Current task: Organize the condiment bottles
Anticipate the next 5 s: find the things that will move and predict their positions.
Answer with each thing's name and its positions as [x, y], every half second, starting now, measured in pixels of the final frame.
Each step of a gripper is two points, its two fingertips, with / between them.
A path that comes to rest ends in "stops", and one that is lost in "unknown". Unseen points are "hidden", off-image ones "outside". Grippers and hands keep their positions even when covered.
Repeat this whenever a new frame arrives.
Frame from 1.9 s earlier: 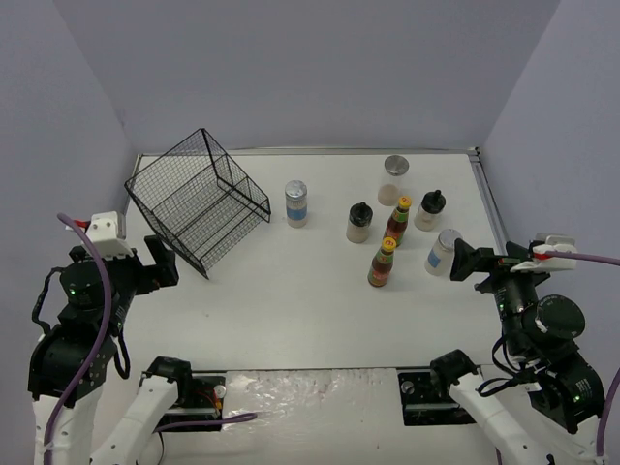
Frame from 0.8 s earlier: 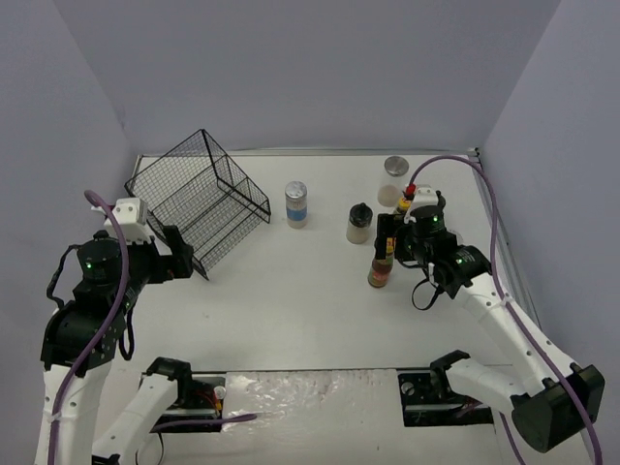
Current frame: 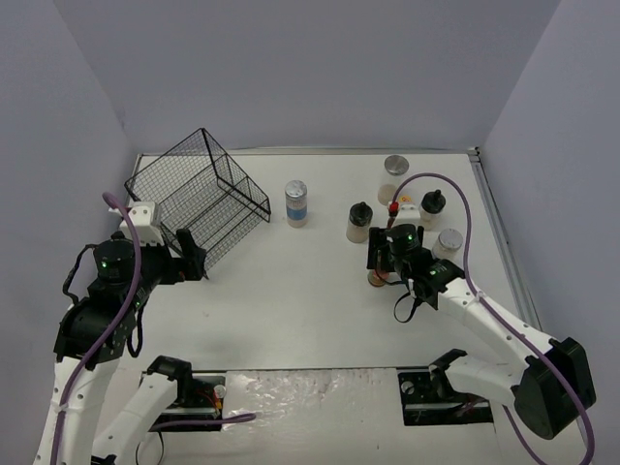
sauce bottle with yellow cap: [382, 263] [370, 263] [328, 254] [277, 248] [267, 248] [267, 248] [267, 248] [267, 248] [267, 248] [264, 248] [237, 199]
robot's left gripper: [168, 251]/[206, 250] [171, 249]/[209, 249] [169, 251]/[208, 252] [173, 258]/[211, 258] [175, 260]/[213, 260] [199, 249]/[234, 247] [240, 238]/[275, 240] [246, 233]/[277, 230] [257, 235]/[278, 233] [260, 233]/[270, 232] [240, 180]/[252, 178]
robot's right gripper: [371, 253]/[395, 252] [375, 249]/[386, 248] [321, 243]/[331, 239] [257, 235]/[266, 229] [248, 240]/[270, 225] [287, 244]/[318, 226] [360, 247]/[398, 239] [367, 256]/[405, 249] [364, 259]/[401, 251] [366, 260]/[403, 251] [364, 255]/[402, 245]

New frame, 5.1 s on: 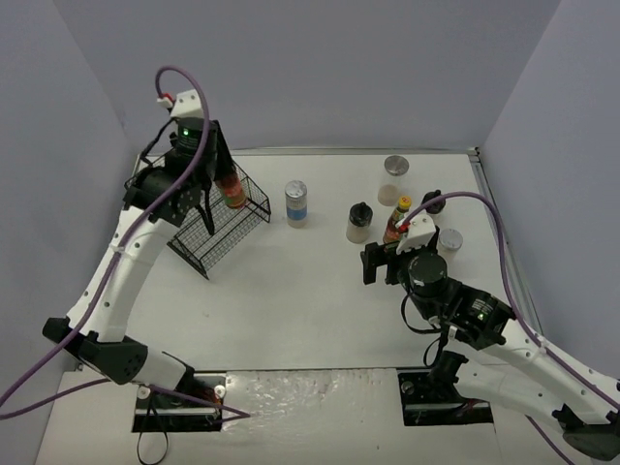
sauce bottle with yellow cap: [228, 181] [180, 161] [184, 146] [194, 161] [201, 178] stops
sauce bottle with yellow cap: [397, 222] [397, 222] [397, 222] [397, 222] [397, 222] [397, 222] [397, 222] [397, 222] [394, 226] [383, 242] [342, 255]
robot's left gripper: [213, 160]/[224, 156] [167, 137]/[178, 133] [168, 120]/[178, 116] [185, 146]/[194, 142] [191, 162]/[200, 158] [180, 163]/[206, 150] [172, 167]/[207, 155] [180, 232]/[217, 234] [183, 241]/[220, 246] [185, 241]/[222, 246] [187, 239]/[224, 244]
robot's right gripper: [363, 253]/[400, 242] [358, 254]/[395, 242] [356, 255]/[393, 243] [359, 254]/[395, 242] [359, 254]/[395, 242] [359, 255]/[396, 243] [379, 236]/[417, 237] [388, 218]/[421, 223] [391, 206]/[413, 209] [391, 215]/[400, 215] [337, 241]/[346, 237]

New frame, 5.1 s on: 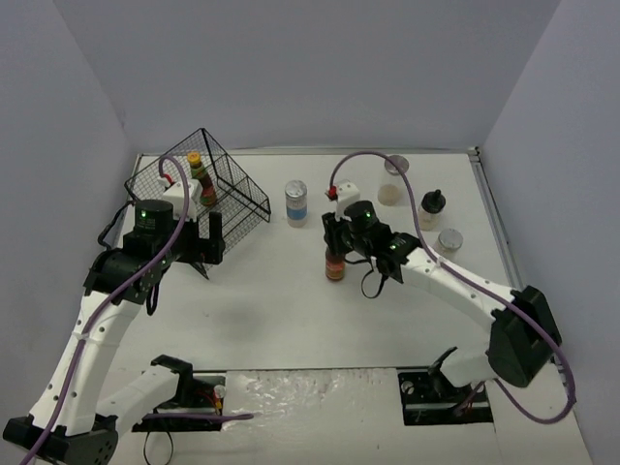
sauce bottle with yellow cap: [335, 257] [285, 240] [279, 240] [279, 240] [279, 240] [278, 241] [261, 224] [230, 193] [179, 161] [166, 161] [178, 191]
robot's left gripper: [187, 239]/[224, 244] [187, 243]/[224, 246] [194, 244]/[230, 245] [240, 237]/[273, 240] [262, 228]/[293, 230] [275, 220]/[284, 220] [265, 222]/[274, 222] [214, 160]/[225, 158] [160, 126]/[171, 123] [145, 122]/[155, 118] [169, 171]/[178, 169]
robot's right gripper: [327, 237]/[335, 233] [271, 227]/[278, 222] [260, 235]/[286, 216] [326, 255]/[358, 240] [352, 259]/[387, 249] [354, 261]/[389, 250] [353, 262]/[387, 250] [345, 257]/[379, 244] [341, 257]/[373, 242] stops

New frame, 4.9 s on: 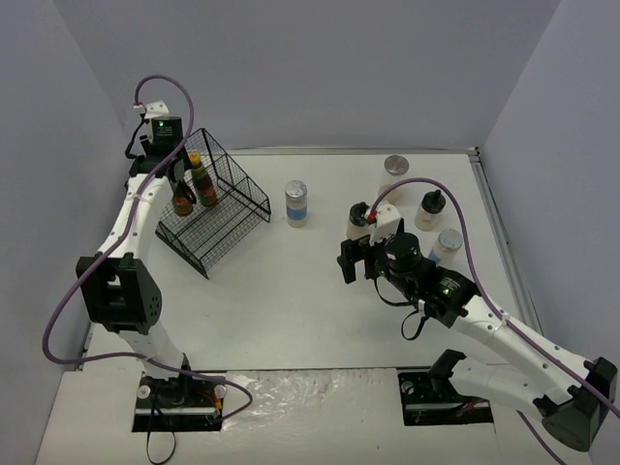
shaker jar with blue label: [296, 203] [296, 203] [296, 203] [296, 203] [296, 203] [296, 203] [296, 203] [264, 170] [215, 155] [223, 169] [229, 186]
robot's left gripper: [167, 163]/[175, 160] [168, 178]/[177, 175] [145, 172]/[178, 156] [189, 197]/[224, 190] [269, 195]/[300, 201] [288, 189]/[318, 195] [297, 189]/[310, 192] [276, 165]/[294, 168] [204, 137]/[224, 134] [214, 159]/[232, 156] [222, 174]/[238, 171]
robot's right gripper: [339, 258]/[372, 243] [341, 257]/[373, 243] [357, 244]/[392, 238] [376, 222]/[411, 224] [374, 219]/[409, 218] [369, 228]/[403, 224] [369, 234]/[402, 230] [368, 234]/[402, 230] [368, 233]/[401, 229] [368, 236]/[401, 232] [369, 238]/[402, 234]

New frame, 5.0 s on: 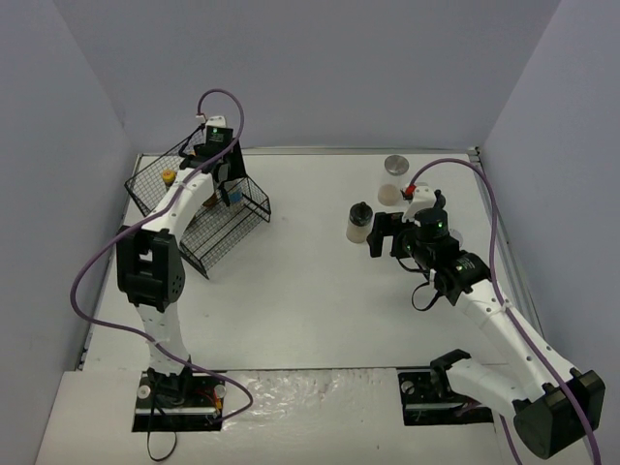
shaker jar with blue label: [444, 252] [444, 252] [444, 252] [444, 252] [441, 252] [369, 259] [303, 256] stops
robot's left gripper: [222, 174]/[238, 171] [215, 177]/[246, 171] [204, 187]/[238, 180] [199, 240]/[233, 236] [197, 240]/[232, 237] [198, 238]/[232, 235] [197, 238]/[232, 235] [214, 241]/[248, 242] [260, 241]/[291, 249] [289, 241]/[319, 252] [294, 245]/[311, 251]
robot's right gripper: [369, 238]/[402, 234] [375, 235]/[409, 234] [428, 230]/[463, 244] [435, 234]/[466, 250] [433, 240]/[450, 248] [356, 250]/[374, 248] [296, 251]/[312, 244] [287, 255]/[315, 240] [345, 256]/[378, 248] [367, 255]/[401, 254] [367, 254]/[401, 253]

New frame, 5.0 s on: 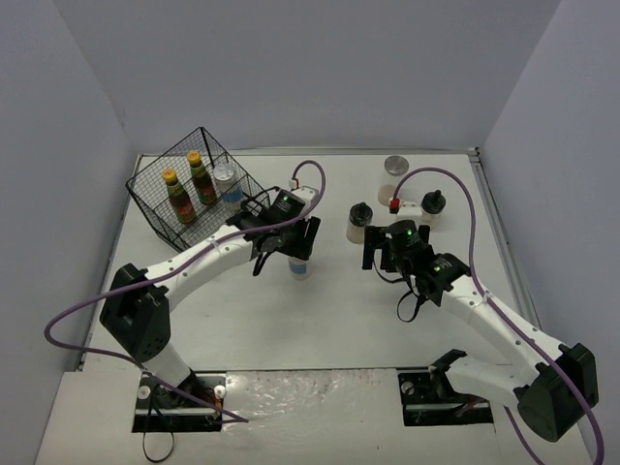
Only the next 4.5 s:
shaker jar with blue label: [299, 256] [234, 186] [205, 179] [206, 195] [209, 202] stops
clear jar with silver lid: [392, 180] [392, 180] [392, 180] [392, 180] [392, 180] [392, 180] [392, 180] [392, 180] [383, 180] [327, 190]
robot's left gripper: [294, 245]/[311, 251] [227, 175]/[247, 175] [190, 163]/[210, 161] [199, 179]/[217, 177] [201, 191]/[218, 188] [193, 191]/[226, 185] [185, 231]/[220, 225] [188, 256]/[222, 250] stops
robot's right gripper: [367, 254]/[401, 253] [366, 251]/[401, 251] [368, 249]/[403, 249] [370, 247]/[405, 247] [386, 200]/[422, 203] [388, 168]/[421, 171] [377, 169]/[407, 170] [378, 171]/[402, 170] [380, 169]/[399, 167] [323, 176]/[341, 169]

